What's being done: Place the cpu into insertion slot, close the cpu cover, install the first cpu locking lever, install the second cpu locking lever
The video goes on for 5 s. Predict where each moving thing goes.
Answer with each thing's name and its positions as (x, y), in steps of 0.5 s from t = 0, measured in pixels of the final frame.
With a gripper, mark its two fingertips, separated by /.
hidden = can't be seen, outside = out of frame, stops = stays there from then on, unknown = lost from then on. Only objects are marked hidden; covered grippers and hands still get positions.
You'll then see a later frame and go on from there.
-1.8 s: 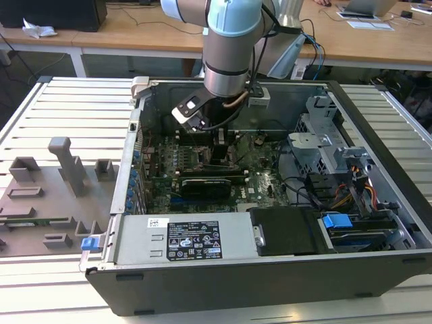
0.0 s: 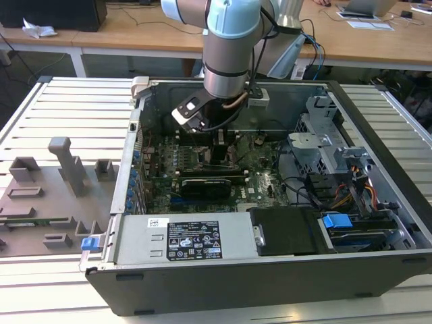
gripper: (215, 165)/(214, 150) (215, 165)/(213, 149) (215, 166)/(213, 150) (215, 166)/(213, 150) (215, 166)/(213, 150) (215, 164)/(214, 148) (215, 160)/(214, 144) (215, 151)/(214, 145) (215, 146)/(215, 146) (215, 142)/(215, 142) (216, 136)/(216, 136)

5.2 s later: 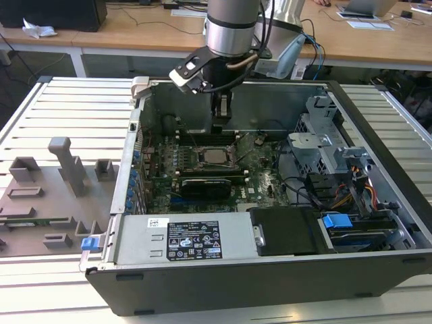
gripper: (216, 134)/(216, 134) (217, 129)/(217, 129) (217, 128)/(217, 128) (217, 128)/(217, 128) (217, 128)/(217, 128) (220, 128)/(220, 128) (227, 128)/(227, 128) (237, 128)/(237, 128) (249, 128)/(249, 128) (255, 128)/(255, 128) (263, 127)/(263, 127)

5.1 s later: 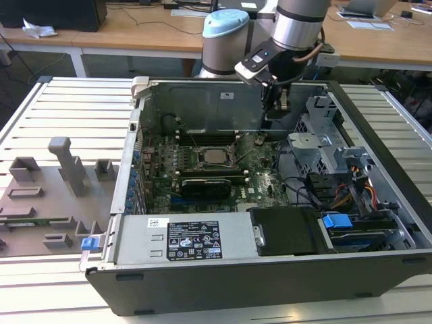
metal CPU socket cover: (242, 148) (242, 148) (242, 148) (242, 148) (241, 148) (239, 148) (237, 147) (235, 146) (233, 146) (230, 146) (221, 152)
gripper: (265, 127)/(265, 127) (270, 127)/(270, 126) (270, 128)/(270, 128) (269, 132)/(269, 132) (266, 136)/(266, 136) (261, 139)/(261, 139) (254, 140)/(254, 140) (249, 141)/(249, 140) (245, 141)/(245, 140) (241, 141)/(241, 140) (236, 141)/(236, 140)

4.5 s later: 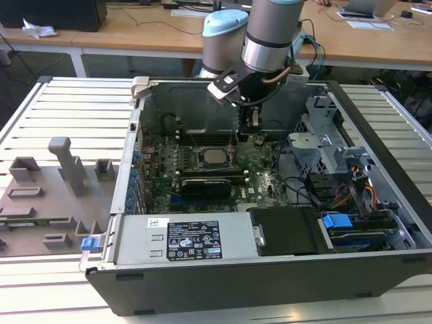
metal CPU socket cover: (230, 146) (221, 152) (216, 156) stops
gripper: (241, 141)/(241, 140) (236, 141)/(236, 140) (229, 141)/(229, 141) (221, 145)/(221, 144) (209, 148)/(209, 148) (203, 152)/(203, 151) (201, 154)/(201, 154) (201, 154)/(201, 154) (209, 154)/(209, 154) (220, 155)/(220, 155) (226, 153)/(226, 153)

